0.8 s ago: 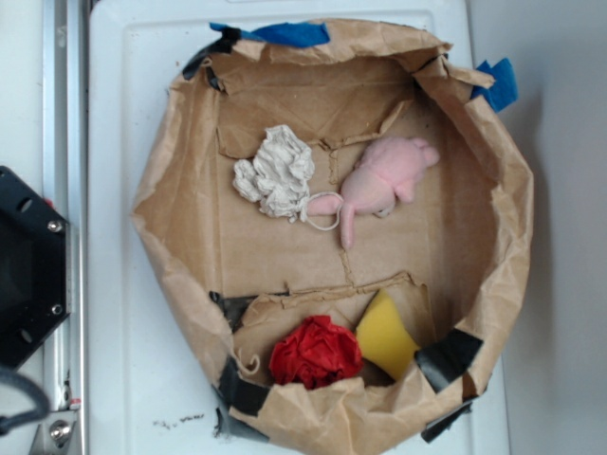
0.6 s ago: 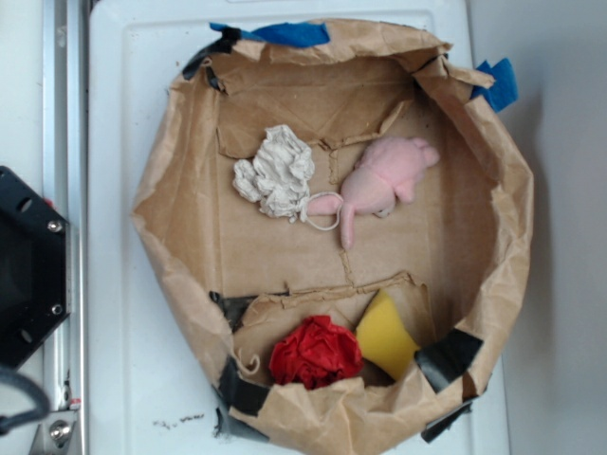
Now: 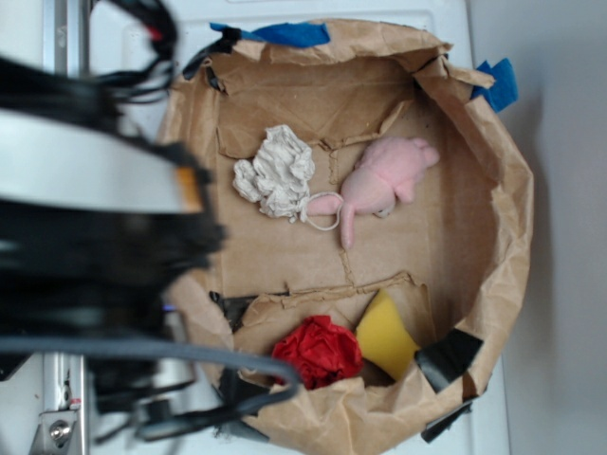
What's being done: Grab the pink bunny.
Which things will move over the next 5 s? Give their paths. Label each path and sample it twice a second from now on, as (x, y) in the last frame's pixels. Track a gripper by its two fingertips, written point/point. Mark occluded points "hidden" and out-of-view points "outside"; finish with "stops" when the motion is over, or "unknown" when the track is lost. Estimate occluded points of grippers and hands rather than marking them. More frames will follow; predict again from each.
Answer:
pink plush bunny: (379, 180) (379, 180) (379, 180) (379, 180) (379, 180) (379, 180) (379, 180) (375, 181) (373, 181) (366, 189) (350, 203)
robot's right gripper: (122, 215)/(137, 359) (277, 229)/(299, 352) (300, 230)/(315, 348) (345, 221)/(363, 328) (381, 188)/(409, 280) (358, 173)/(387, 257) (357, 162)/(392, 238) (359, 168)/(391, 239) (362, 184)/(383, 232) (361, 184)/(382, 233) (336, 215)/(352, 281)

